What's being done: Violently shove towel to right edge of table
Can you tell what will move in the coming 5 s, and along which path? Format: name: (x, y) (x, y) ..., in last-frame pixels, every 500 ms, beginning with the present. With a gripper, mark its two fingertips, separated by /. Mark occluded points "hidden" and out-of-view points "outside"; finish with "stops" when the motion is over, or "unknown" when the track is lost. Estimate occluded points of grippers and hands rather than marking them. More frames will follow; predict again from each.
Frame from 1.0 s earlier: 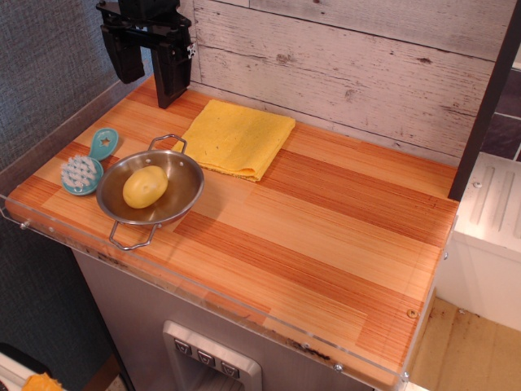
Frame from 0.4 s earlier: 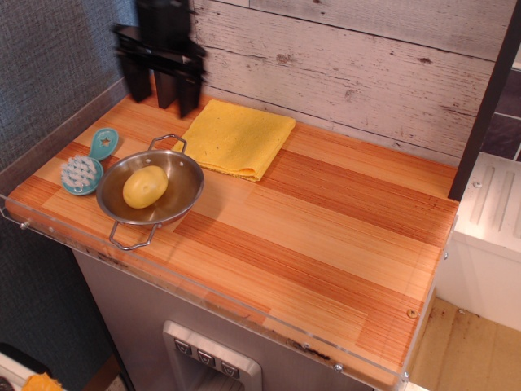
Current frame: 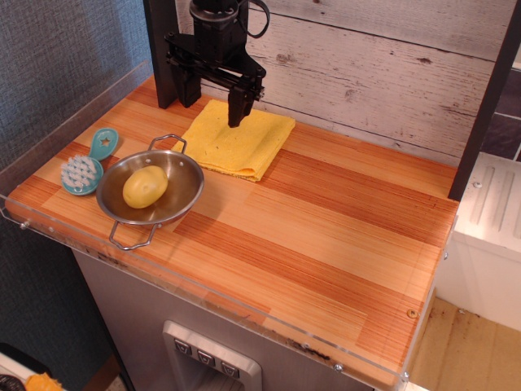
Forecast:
yellow folded towel: (235, 139) (235, 139) (235, 139) (235, 139) (242, 141) (251, 143) (287, 150) (348, 170) (382, 181) (386, 176) (390, 171)
black robot gripper: (189, 104)/(236, 125) (191, 102)/(236, 118) (188, 112)/(232, 129) (200, 127)/(241, 144) (210, 132)/(251, 150) (220, 135)/(261, 154) (257, 143)/(299, 163) (318, 156)/(363, 181) (351, 163)/(401, 187) (346, 140)/(397, 164) (342, 117)/(394, 142)

